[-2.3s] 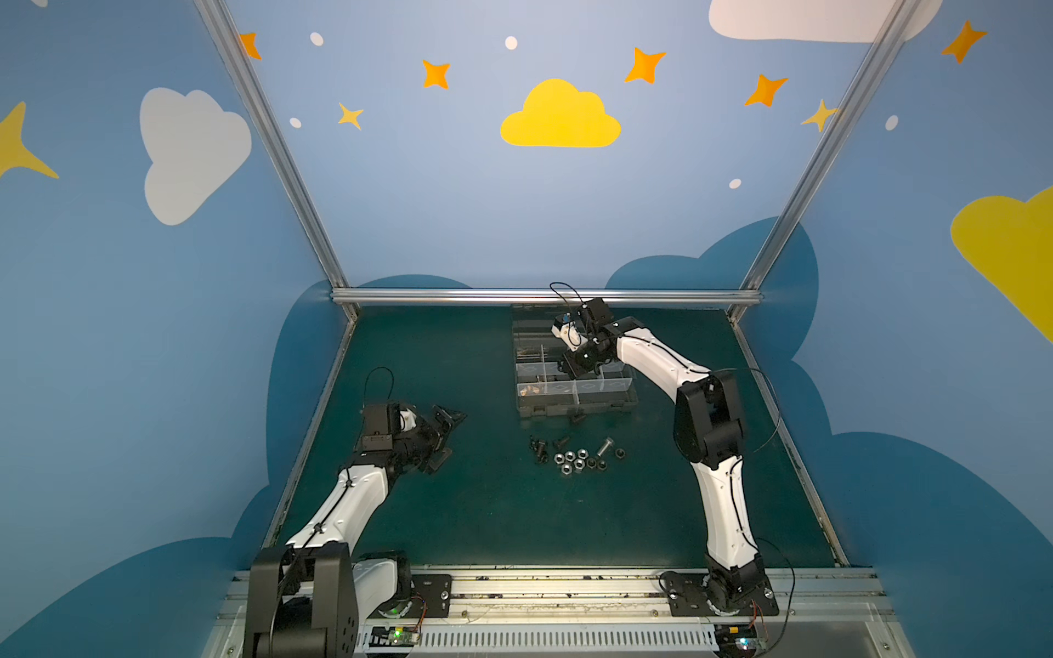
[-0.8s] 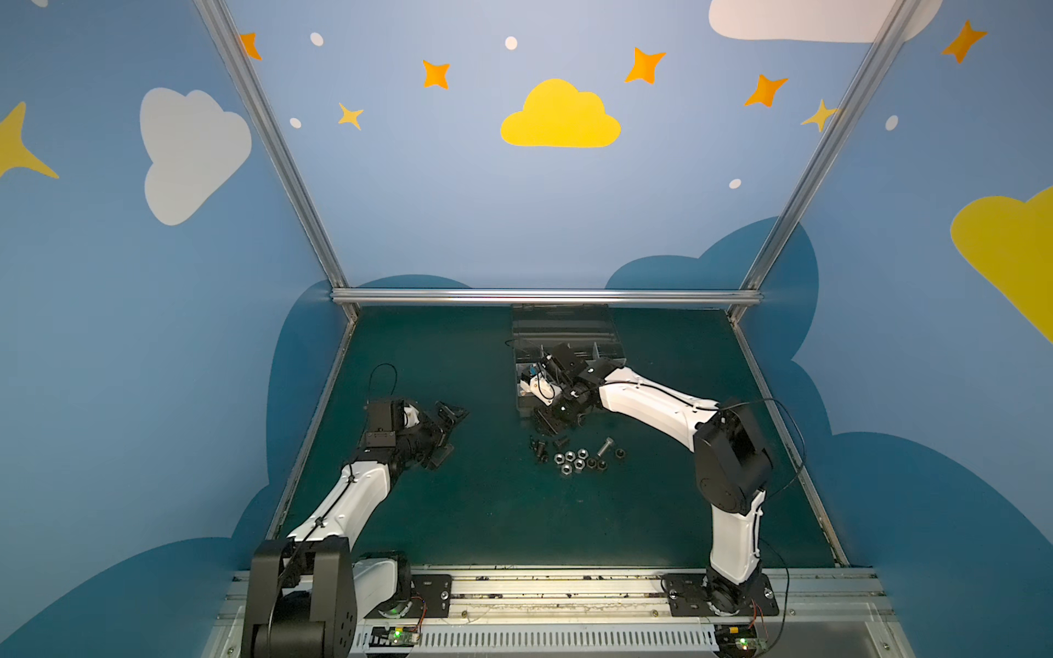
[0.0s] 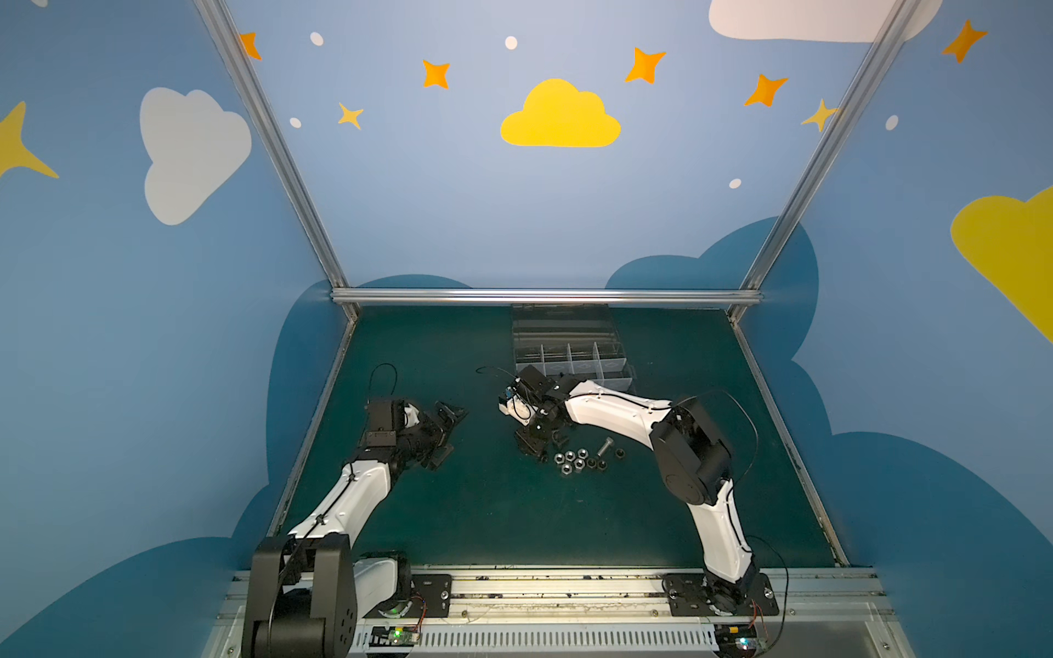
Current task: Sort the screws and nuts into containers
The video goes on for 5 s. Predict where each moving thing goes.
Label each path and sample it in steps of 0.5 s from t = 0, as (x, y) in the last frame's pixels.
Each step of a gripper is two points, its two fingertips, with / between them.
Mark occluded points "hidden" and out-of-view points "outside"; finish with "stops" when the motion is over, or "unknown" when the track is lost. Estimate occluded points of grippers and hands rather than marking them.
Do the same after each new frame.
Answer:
black bolt: (533, 446) (533, 446) (533, 446) (535, 436) (553, 378) stops
right gripper: (520, 444)/(538, 456) (523, 443)/(537, 453) (526, 443)/(537, 451) (530, 433)/(538, 441) (549, 375)/(557, 383) (555, 367)/(563, 375) (553, 367)/(565, 377) (557, 371)/(569, 381) (567, 400)/(579, 410) (550, 446)/(562, 455) (537, 464)/(549, 472)

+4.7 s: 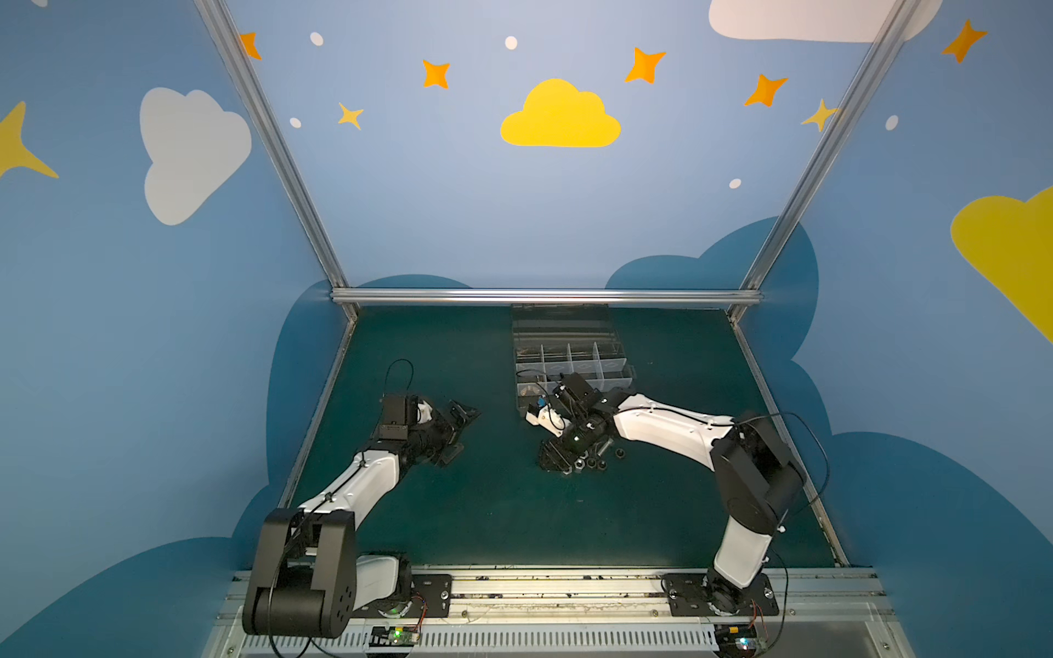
black bolt: (543, 452) (543, 452) (540, 452) (538, 451) (537, 450) (536, 449) (536, 449) (536, 448) (535, 444) (537, 426) (552, 384)
right gripper: (540, 462)/(551, 470) (536, 465)/(547, 473) (523, 456)/(536, 465) (519, 455)/(532, 464) (523, 450)/(536, 459) (528, 445)/(541, 455) (524, 448)/(538, 457) (522, 448)/(536, 456) (528, 443)/(536, 449) (531, 424)/(539, 430) (547, 381)/(555, 388)

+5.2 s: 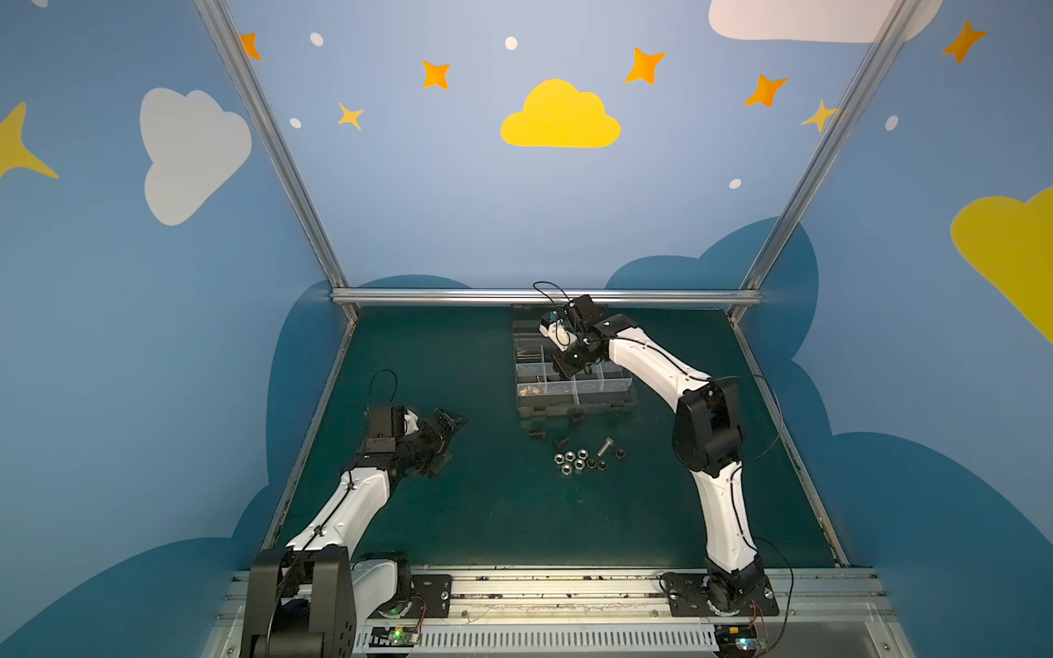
black nut: (620, 452) (620, 452) (620, 452) (620, 452) (620, 452) (620, 452) (620, 452) (620, 452) (620, 445) (617, 407) (601, 369)
left gripper: (464, 419)/(451, 454) (464, 419)/(452, 454) (468, 421)/(455, 455) (473, 419)/(460, 453) (486, 415)/(473, 449) (499, 408)/(482, 443) stops
right gripper: (555, 368)/(563, 375) (558, 373)/(566, 382) (558, 370)/(570, 380) (573, 376)/(585, 386) (598, 431)/(610, 440) (609, 451)/(624, 457) (610, 451)/(627, 456) (611, 451)/(627, 456) (615, 445)/(625, 448) (613, 406)/(622, 409) (596, 368)/(606, 371)

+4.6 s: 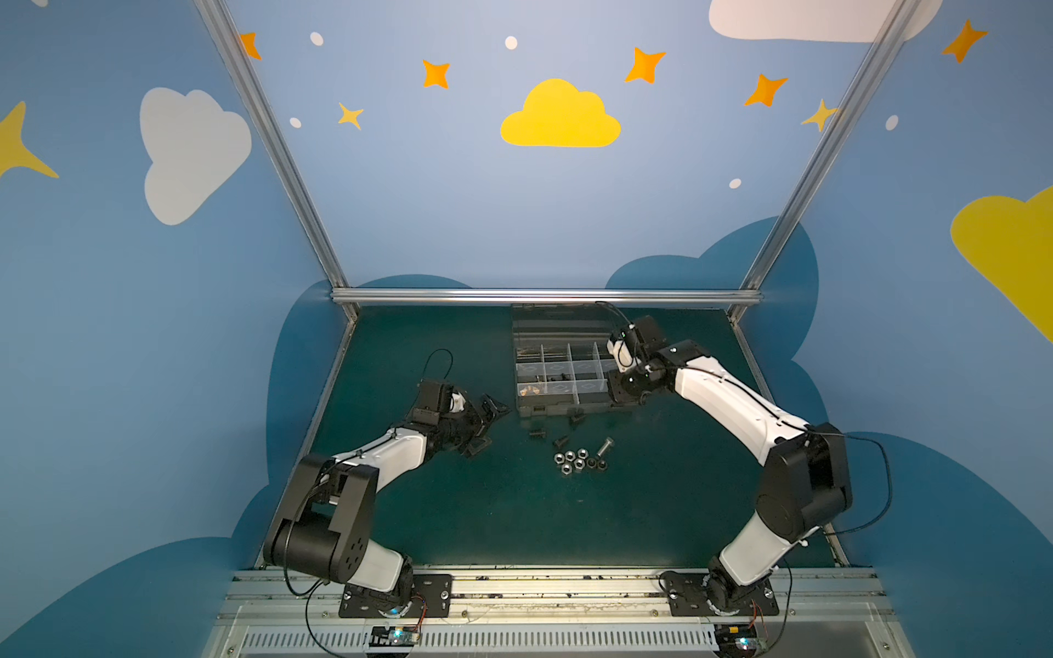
black nut: (617, 400) (597, 362) (592, 367) (589, 372) stops
right gripper: (612, 398)/(622, 401) (592, 360)/(602, 364) (587, 365)/(597, 368) (582, 368)/(596, 373) (595, 379)/(608, 384) (600, 427)/(613, 434) (595, 456)/(608, 463) (590, 463)/(603, 470) stops

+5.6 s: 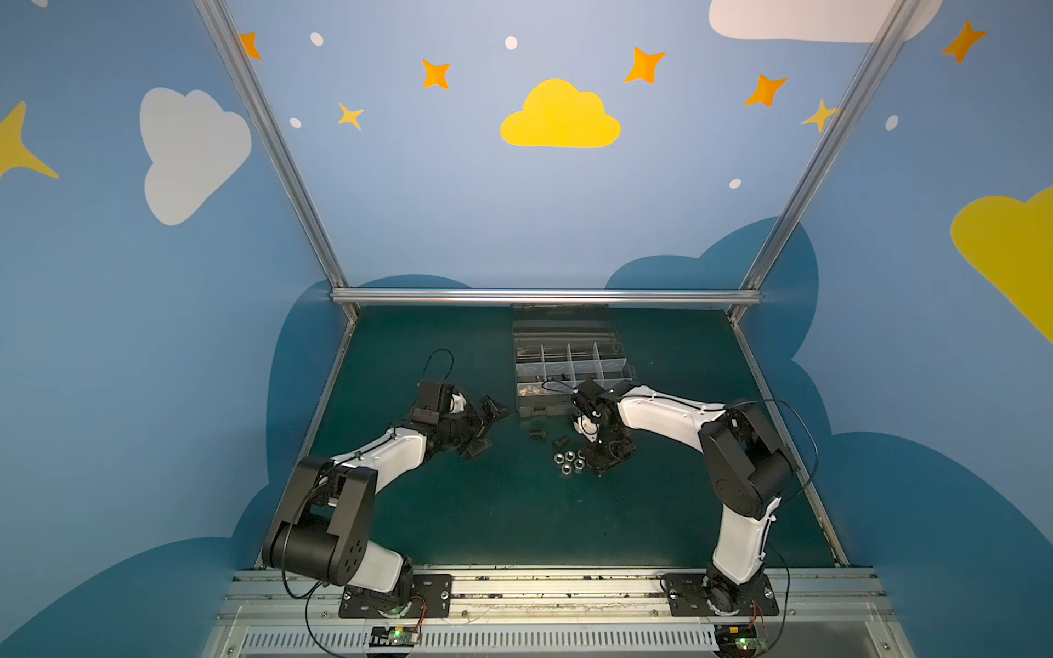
black nut: (601, 464) (597, 466) (594, 457) (592, 413) (591, 368) (591, 371) (591, 373) hidden hidden hidden hidden
right gripper: (589, 464)/(601, 472) (592, 464)/(601, 470) (589, 456)/(599, 461) (587, 411)/(597, 416) (586, 367)/(596, 372) (585, 368)/(596, 374) (584, 375)/(596, 382) (585, 413)/(596, 421) (581, 458)/(592, 466) stops

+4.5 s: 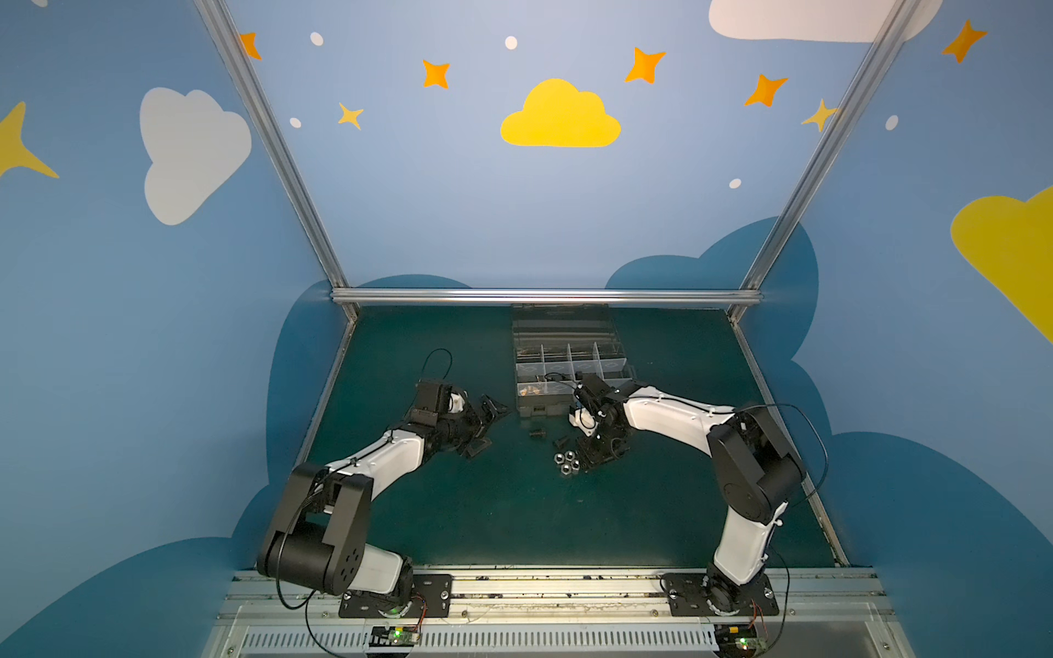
black nut: (586, 461) (586, 461) (586, 461) (586, 461) (586, 461) (585, 461) (583, 462) (581, 461) (584, 432) (589, 396) (590, 364)
right gripper: (581, 462)/(592, 469) (581, 462)/(592, 469) (579, 462)/(591, 469) (577, 462)/(589, 469) (577, 462)/(589, 469) (577, 462)/(588, 469) (577, 461)/(587, 468) (576, 459)/(585, 466) (580, 430)/(589, 436) (584, 393)/(594, 400) (585, 361)/(595, 367)

